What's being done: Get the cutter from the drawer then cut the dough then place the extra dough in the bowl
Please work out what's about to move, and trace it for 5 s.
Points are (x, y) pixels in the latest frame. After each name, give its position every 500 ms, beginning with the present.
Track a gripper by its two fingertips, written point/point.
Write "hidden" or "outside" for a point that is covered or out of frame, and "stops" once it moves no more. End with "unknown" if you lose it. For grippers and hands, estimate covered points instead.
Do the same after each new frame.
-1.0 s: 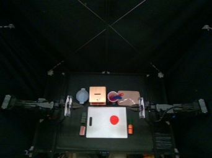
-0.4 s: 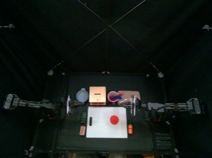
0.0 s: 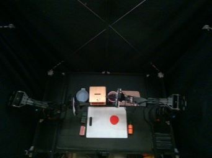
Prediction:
wooden drawer with red front: (98, 98) (98, 98) (98, 98) (98, 98) (98, 98) (98, 98) (98, 98) (98, 98) (98, 100) (98, 102) (98, 105)
left gripper: (86, 105)/(86, 104) (94, 106)/(94, 106) (97, 106)/(96, 105) (99, 107)/(98, 106) (99, 107)/(97, 106) (99, 106)/(97, 104) (99, 105)/(97, 104) (99, 105)/(97, 104) (99, 106)/(97, 106) (99, 109)/(97, 108) (99, 111)/(98, 111)
right gripper: (106, 96)/(106, 97) (95, 94)/(95, 95) (92, 93)/(92, 94) stops

